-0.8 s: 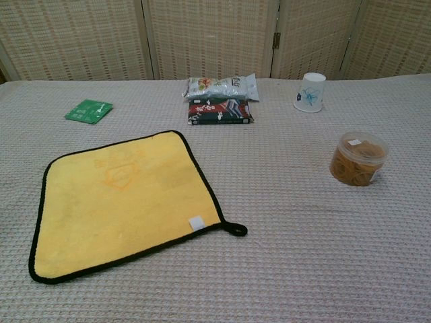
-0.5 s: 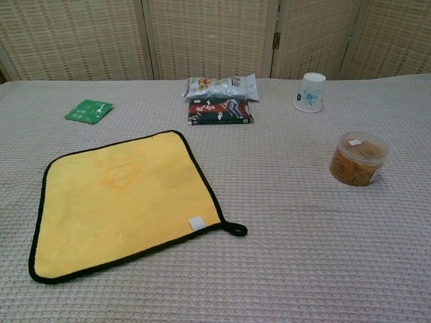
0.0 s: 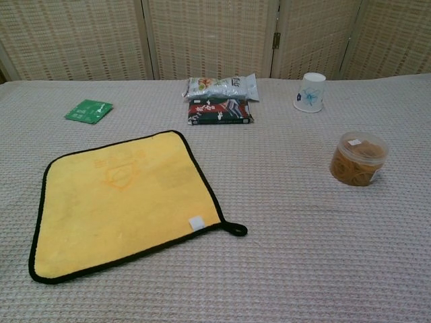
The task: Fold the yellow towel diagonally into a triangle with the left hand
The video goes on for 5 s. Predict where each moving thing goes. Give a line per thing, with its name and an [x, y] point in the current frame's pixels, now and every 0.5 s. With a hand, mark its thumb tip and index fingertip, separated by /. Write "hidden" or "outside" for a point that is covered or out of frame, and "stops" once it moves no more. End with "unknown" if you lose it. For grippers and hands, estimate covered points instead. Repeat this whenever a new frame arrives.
yellow towel with black trim: [121, 203] [121, 203] [121, 203] [122, 202] [121, 200] [125, 194] [134, 188] [142, 183] [147, 177] [150, 172] [152, 170]
left robot hand: outside [0, 315]/[5, 281] [34, 299]/[42, 270] [43, 281]/[48, 261] [43, 262]/[44, 250] [47, 230]/[44, 221] [81, 190]/[81, 180] [125, 164]/[128, 154] [151, 147]/[154, 137] [163, 142]/[166, 133] [169, 140]/[173, 132]

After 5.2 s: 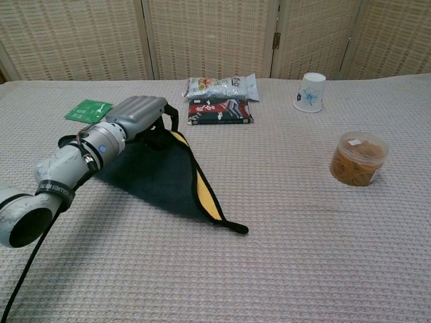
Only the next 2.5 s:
left robot hand: [171, 138]/[174, 131] [172, 139]/[174, 132] [177, 137]/[179, 130] [169, 138]/[182, 123] [165, 122]/[179, 94] [108, 144]/[125, 91]

